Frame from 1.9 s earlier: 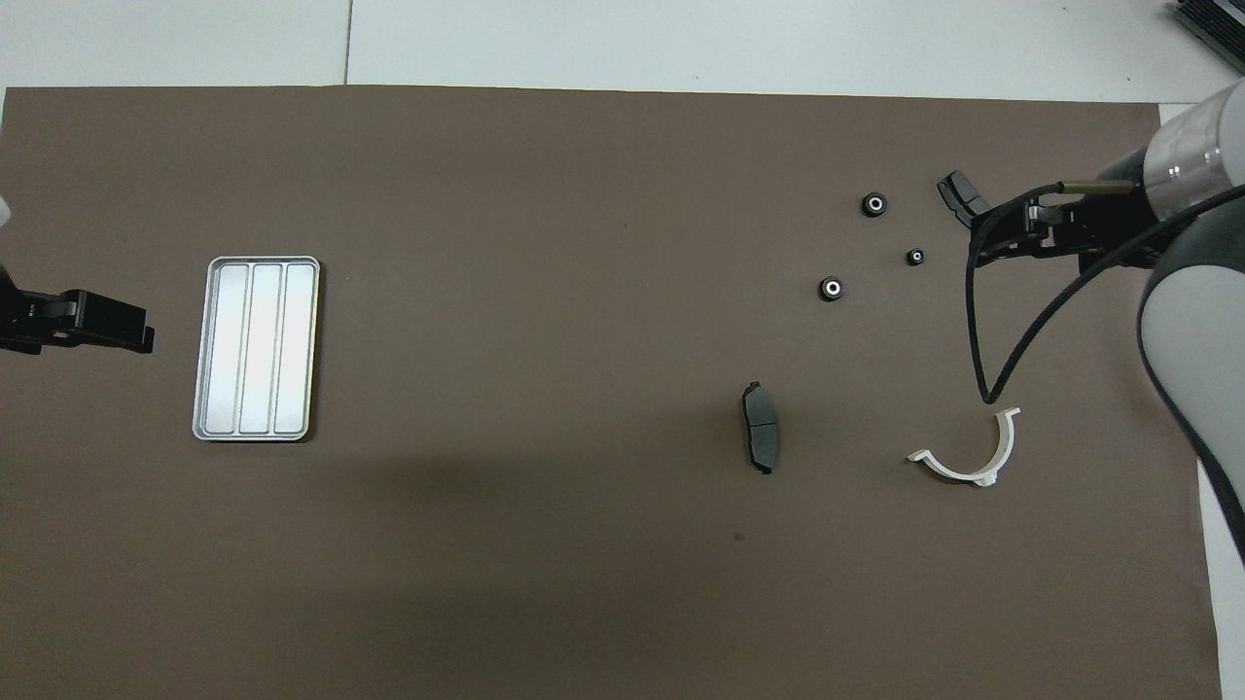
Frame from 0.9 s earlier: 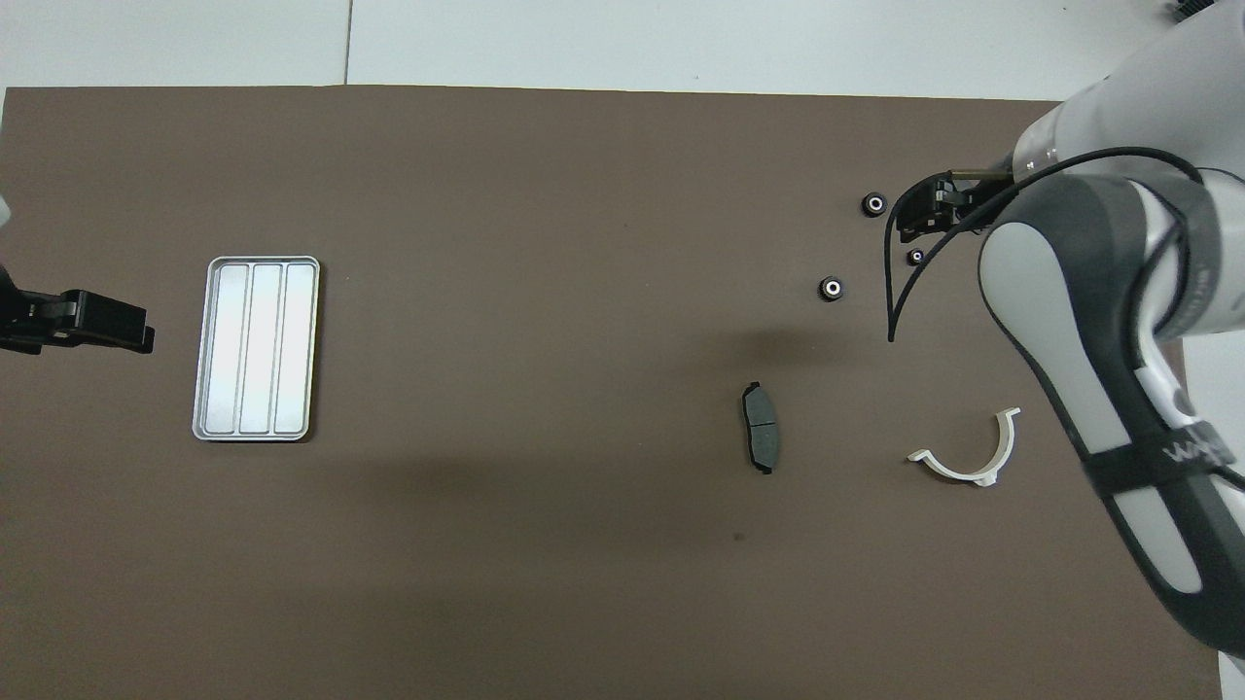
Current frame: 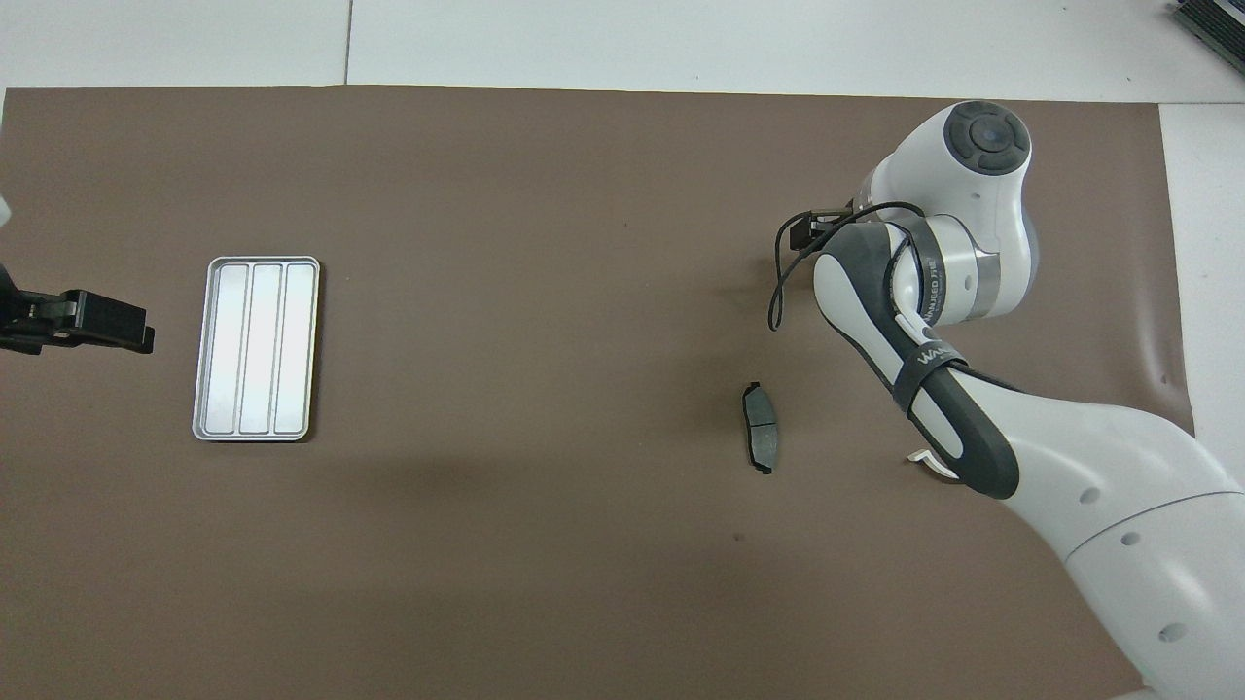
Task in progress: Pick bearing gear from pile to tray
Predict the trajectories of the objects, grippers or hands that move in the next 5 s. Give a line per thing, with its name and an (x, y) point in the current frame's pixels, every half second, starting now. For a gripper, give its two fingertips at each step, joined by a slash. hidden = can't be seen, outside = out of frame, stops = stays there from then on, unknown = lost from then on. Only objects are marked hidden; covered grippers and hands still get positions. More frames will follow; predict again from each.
robot's right gripper: (868, 253)/(804, 251) (855, 285)/(806, 280) (842, 291)/(815, 289) (834, 279)/(810, 278) (702, 249)/(675, 253) (573, 253)/(546, 260) (486, 308)/(460, 313) (497, 310)/(426, 317) (660, 210)/(585, 212) (914, 146)/(842, 149) (938, 171)/(874, 172)

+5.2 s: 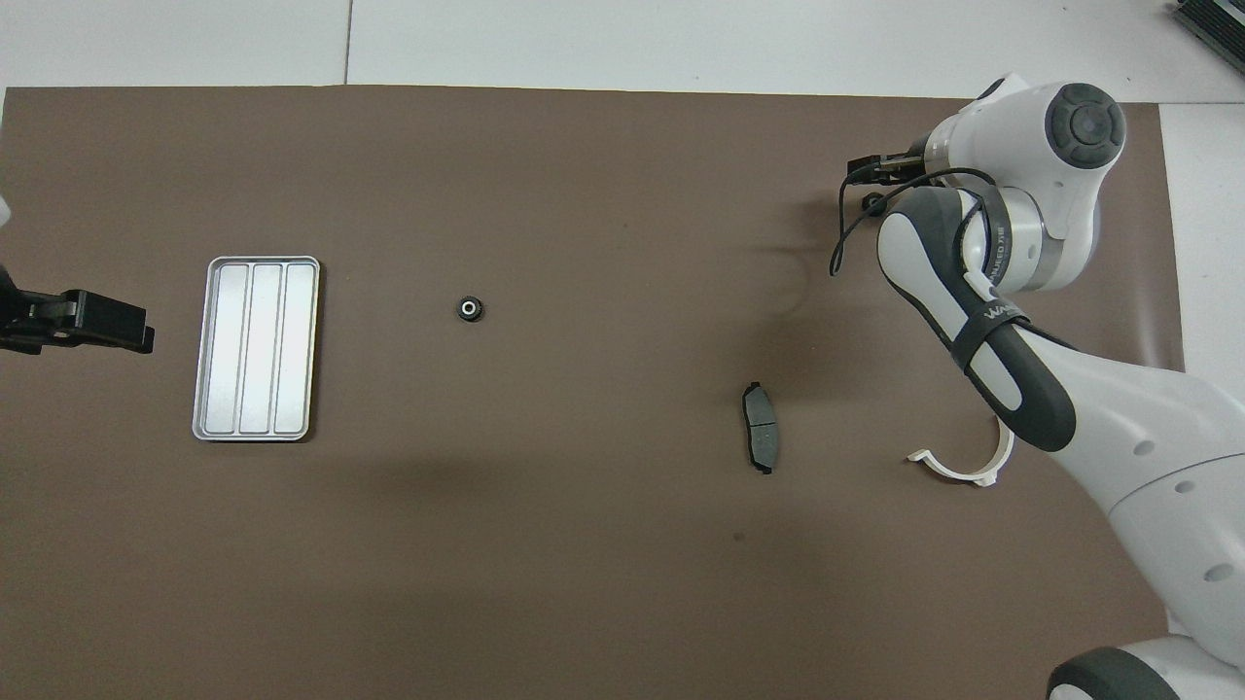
black bearing gear: (873, 204) hidden hidden hidden hidden hidden hidden (484, 358) (484, 358) (484, 358) hidden
robot's left gripper: (146, 341)/(40, 343) (146, 341)/(40, 343) (146, 341)/(40, 343) (146, 341)/(40, 343) (146, 341)/(40, 343) (146, 341)/(40, 343) (146, 341)/(40, 343) (146, 341)/(40, 343) (160, 311)/(55, 316) (393, 293)/(315, 310) (505, 327)/(443, 347)
robot's right gripper: (919, 176)/(855, 178) (907, 206)/(851, 209) (893, 207)/(867, 208) (854, 205)/(831, 208) (680, 197)/(655, 200) (541, 274)/(515, 277) (498, 351)/(469, 353) (534, 350)/(475, 353) (649, 291)/(595, 293) (813, 219)/(759, 223) (941, 206)/(888, 205)

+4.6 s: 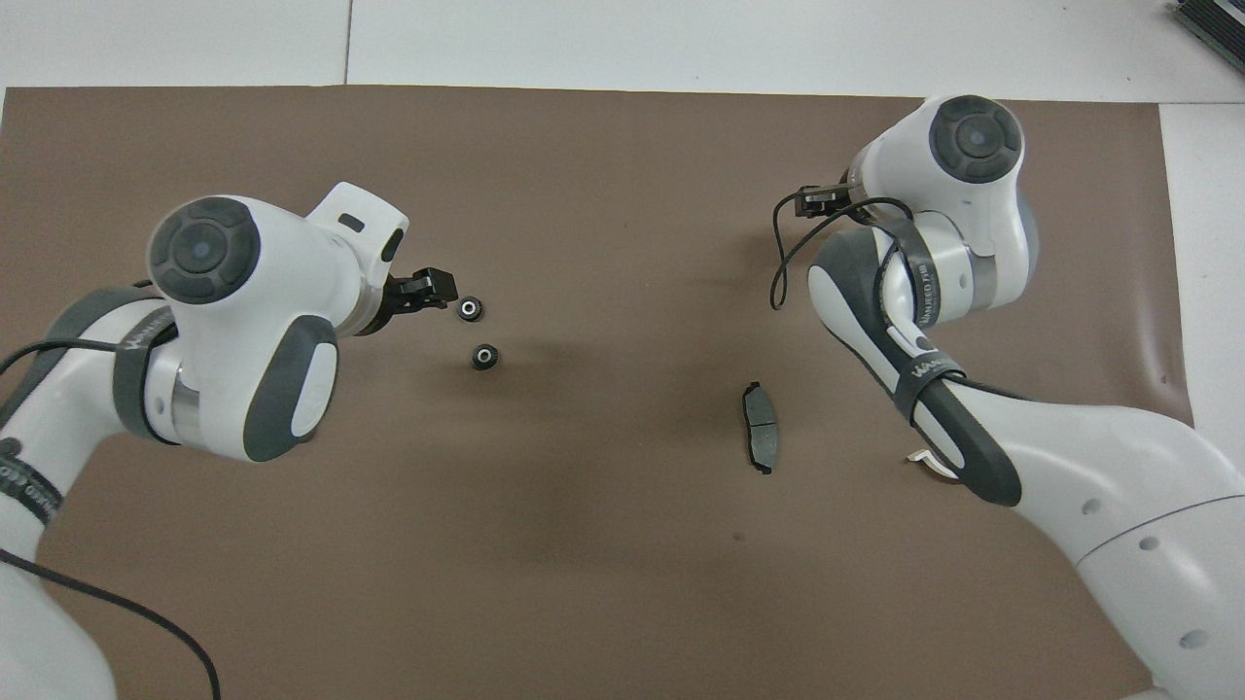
black bearing gear: (484, 358) hidden hidden hidden (322, 327) (249, 354) (260, 374) (268, 375) (268, 375) (268, 375) hidden
robot's left gripper: (437, 299)/(364, 319) (507, 336)/(457, 352) (507, 349)/(467, 361) (479, 331)/(456, 339) (327, 316)/(299, 324) (236, 351)/(209, 357) (277, 370)/(242, 375) (267, 336)/(193, 347) (237, 302)/(152, 318) (402, 270)/(328, 301) (491, 290)/(429, 318)
robot's right gripper: (860, 209)/(806, 212) (949, 213)/(898, 211) (941, 245)/(901, 242) (932, 255)/(899, 253) (923, 256)/(906, 254) (842, 218)/(825, 219) (669, 230)/(652, 235) (534, 306)/(518, 313) (540, 340)/(493, 357) (644, 275)/(587, 285) (881, 227)/(815, 228)

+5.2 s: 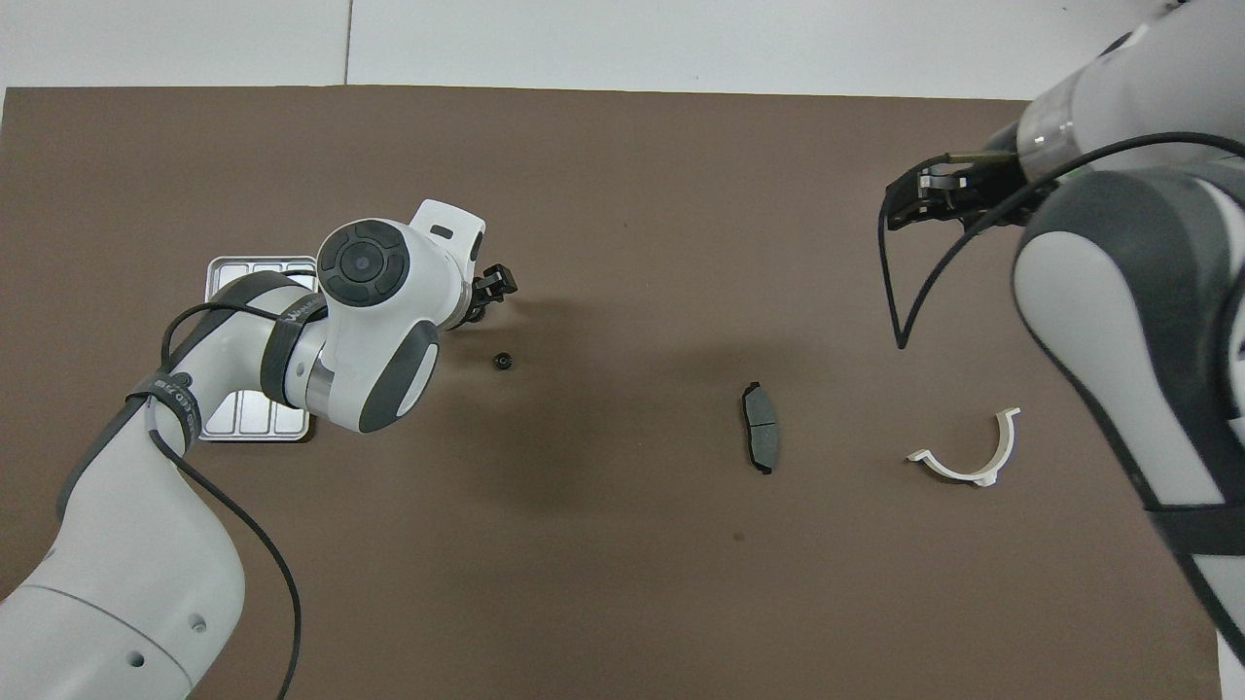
black bearing gear: hidden hidden hidden hidden hidden (218, 350) (234, 368) (235, 369) hidden hidden hidden
robot's left gripper: (496, 295)/(439, 321) (484, 302)/(461, 313) (484, 302)/(458, 314) (465, 292)/(442, 302) (263, 283)/(235, 292) (226, 350)/(200, 358) (252, 357)/(201, 372) (293, 292)/(217, 318) (477, 309)/(412, 341) (522, 335)/(474, 361) (515, 351)/(491, 365)
robot's right gripper: (969, 224)/(898, 221) (1157, 282)/(1071, 273) (1178, 289)/(1079, 277) (1170, 288)/(1072, 276) stops

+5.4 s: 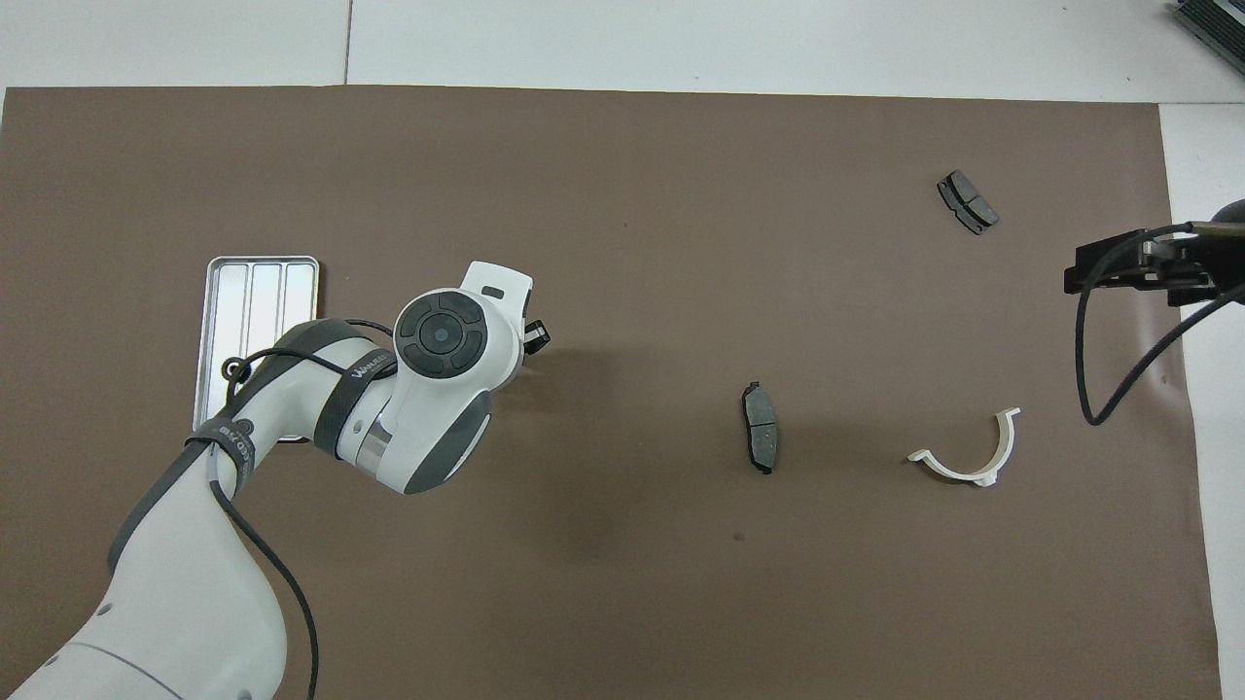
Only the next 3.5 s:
small black bearing gear: hidden hidden (323, 282) (263, 311) (262, 325) stops
robot's left gripper: (517, 354)/(492, 368) (512, 356)/(497, 364) (384, 293)/(367, 302) (244, 312)/(225, 317) (280, 326)/(256, 330) (255, 291)/(173, 299) (219, 315)/(124, 315) (190, 341)/(86, 341)

